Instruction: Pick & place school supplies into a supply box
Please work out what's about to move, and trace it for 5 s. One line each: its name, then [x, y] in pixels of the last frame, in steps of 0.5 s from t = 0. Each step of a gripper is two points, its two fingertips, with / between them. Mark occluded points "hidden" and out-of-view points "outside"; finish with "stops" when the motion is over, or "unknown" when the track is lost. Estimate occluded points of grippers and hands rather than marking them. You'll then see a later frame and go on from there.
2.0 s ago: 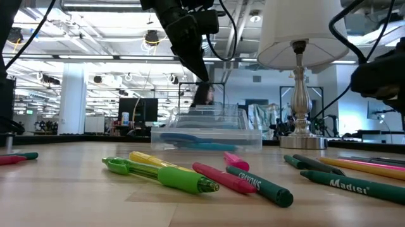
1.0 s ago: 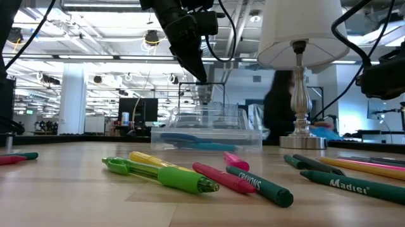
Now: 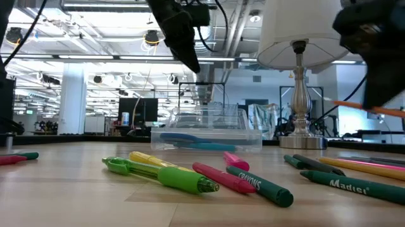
orange pencil: [378, 110] [317, 100] [254, 82] [230, 98] [223, 115] [220, 133] [224, 140] stops
robot's left gripper: [198, 71]/[198, 69] [176, 33]/[179, 30] [164, 30]/[167, 26] [158, 27]/[162, 24] [155, 24]/[159, 21] [151, 24]/[155, 22] [121, 48]/[127, 45] [75, 90]/[86, 84] [13, 138]/[22, 136] [7, 142]/[15, 142] [11, 148]/[18, 149]
robot's right gripper: [363, 108]/[363, 108] [298, 90]/[298, 90] [237, 70]/[237, 70] [219, 88]/[219, 88] [213, 105]/[213, 105] [211, 106]/[212, 108] [257, 98]/[259, 100] [290, 85]/[290, 87] [301, 85]/[301, 87] stops

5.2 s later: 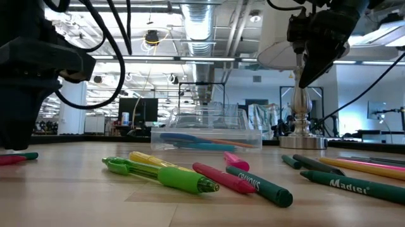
green crayon: [11, 157] [10, 157] [8, 157] [8, 157] [8, 157] [10, 157] [13, 154] [63, 135] [145, 106] [180, 102] [200, 103]
robot's left gripper: [4, 151]/[11, 152] outside/[1, 153] outside outside outside outside outside [34, 141]/[35, 141] [147, 106]/[148, 106] [189, 104]/[189, 103] [207, 99]/[207, 99]
robot's right gripper: [301, 85]/[300, 87] [301, 85]/[300, 87] [302, 84]/[302, 86] [303, 84]/[302, 86] [303, 84]/[302, 86] [303, 84]/[302, 86] [302, 84]/[302, 86] [294, 79]/[294, 81] [289, 76]/[289, 79] [284, 72]/[284, 75] [272, 64]/[274, 68]

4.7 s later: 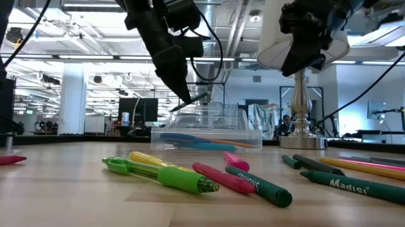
green crayon: [189, 102] [204, 114] [207, 132] [206, 137] [206, 139] stops
black pen: [401, 161] [401, 161] [401, 161] [401, 161] [401, 161] [401, 161] [401, 161] [401, 161] hidden hidden [390, 132]
robot's left gripper: [191, 103]/[191, 103] [207, 119]/[206, 119] [208, 127]/[208, 128] [202, 123]/[201, 124] [176, 113]/[175, 109] [152, 105]/[151, 101] [153, 100]/[153, 98] [155, 99]/[155, 98] [156, 99]/[157, 98] [160, 98]/[160, 97] [160, 98]/[160, 97]
robot's right gripper: [282, 71]/[283, 75] [269, 60]/[270, 64] [271, 55]/[272, 60] [277, 62]/[279, 67] [326, 103]/[329, 106] [370, 101]/[374, 105] outside outside outside outside [404, 146]/outside

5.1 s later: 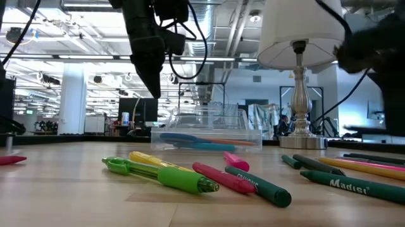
black pen: [390, 132] [309, 87] [280, 99] [252, 111] [229, 123] [227, 130] [226, 138] stops
robot's left gripper: [157, 99]/[158, 98] [138, 122]/[140, 122] [134, 106]/[137, 105] [131, 77]/[137, 75] [131, 77]/[136, 75] [102, 85]/[109, 81] [73, 72]/[85, 63] [27, 102]/[44, 86] outside outside outside
robot's right gripper: [387, 132]/[388, 132] [294, 82]/[294, 83] [233, 81]/[233, 82] [220, 107]/[220, 108] [220, 115]/[222, 118] [237, 95]/[240, 99] [288, 99]/[289, 100] [292, 98]/[291, 99] [290, 96]/[289, 98] stops

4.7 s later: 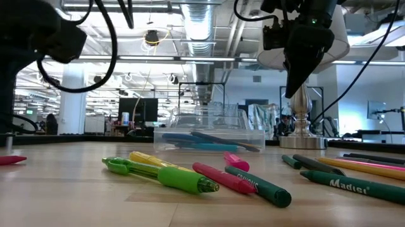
red crayon: [3, 160] [3, 160] [3, 160] [3, 160] [7, 160] [47, 147] [96, 131] [176, 101] [202, 102] hidden hidden
robot's left gripper: outside outside outside outside outside [8, 168]/[8, 169] [104, 131]/[104, 131] [181, 103]/[181, 103] [206, 101]/[206, 101] [214, 116]/[214, 117] [218, 115]/[216, 115]
robot's right gripper: [288, 96]/[287, 97] [288, 96]/[288, 97] [289, 96]/[288, 97] [289, 96]/[288, 97] [290, 96]/[288, 97] [290, 96]/[288, 97] [289, 96]/[289, 97] [288, 95]/[290, 97] [290, 93]/[294, 96] [292, 90]/[298, 93] [295, 88]/[301, 91]

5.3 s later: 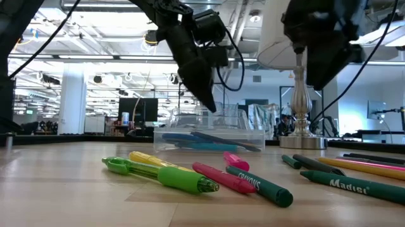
black pen: [383, 160] [383, 160] [383, 160] [383, 160] [383, 160] [386, 160] [395, 164] [402, 164] [398, 148] [364, 95] [308, 102]
green crayon: [291, 162] [291, 162] [291, 162] [291, 162] [291, 162] [287, 162] [265, 161] hidden hidden hidden hidden
black pen: [318, 166] [318, 166] [318, 166] [318, 166] [318, 166] [320, 166] [328, 168] stops
pink pencil: [375, 165] [375, 165] [375, 165] [375, 165] [375, 165] [373, 166] [364, 169] stops
robot's left gripper: [215, 111]/[215, 110] [217, 89]/[217, 84] [225, 82]/[224, 76] [224, 83]/[223, 76] [224, 82]/[223, 75] [224, 83]/[223, 75] [222, 84]/[221, 76] [221, 84]/[220, 77] [216, 73]/[215, 66] [202, 56]/[201, 50] [192, 56]/[192, 50]
robot's right gripper: [311, 85]/[317, 89] [370, 68]/[379, 76] [393, 122]/outside outside outside outside outside outside outside [337, 83]/[338, 84] [265, 79]/[265, 79]

